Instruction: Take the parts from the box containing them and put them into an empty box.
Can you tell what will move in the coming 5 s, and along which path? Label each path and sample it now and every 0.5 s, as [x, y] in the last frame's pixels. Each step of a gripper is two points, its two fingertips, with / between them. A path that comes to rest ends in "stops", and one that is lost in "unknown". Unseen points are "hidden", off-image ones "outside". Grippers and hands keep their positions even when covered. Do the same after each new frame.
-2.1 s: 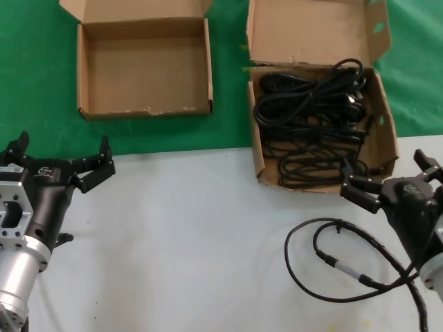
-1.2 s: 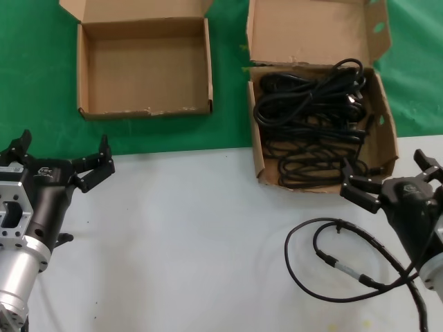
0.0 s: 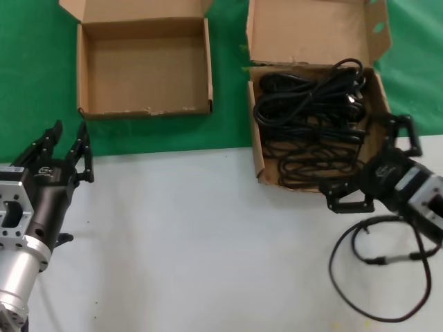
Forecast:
bundled black power cable: [311, 97] [311, 97] [311, 97] [311, 97] [309, 97] [307, 86] [261, 33] [201, 6] [148, 30] [145, 67] [154, 96]
robot's left gripper: [58, 123]/[83, 124] [66, 122]/[76, 123] stops
robot's right gripper: [318, 175]/[368, 114] [314, 167]/[315, 97] [306, 136]/[298, 73] [300, 129]/[291, 87] [293, 116]/[288, 93] [291, 100]/[290, 92] [289, 55]/[288, 47] [186, 2]/outside [134, 43]/[132, 34] [155, 31]/[150, 11] [208, 1]/outside

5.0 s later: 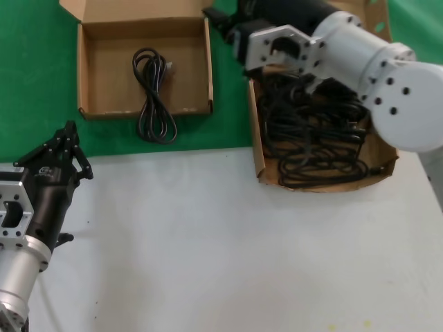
robot's left gripper: [68, 122]/[73, 122] [68, 122]/[73, 122] [68, 122]/[73, 123] [62, 124]/[76, 124] [47, 127]/[86, 129] [32, 132]/[94, 134] [22, 137]/[98, 139] [19, 139]/[97, 141] stops
robot's right gripper: [208, 1]/outside outside outside [254, 22]/outside [275, 57]/outside [297, 91]/[371, 49] [321, 124]/[394, 99] [342, 154]/[414, 142] stops

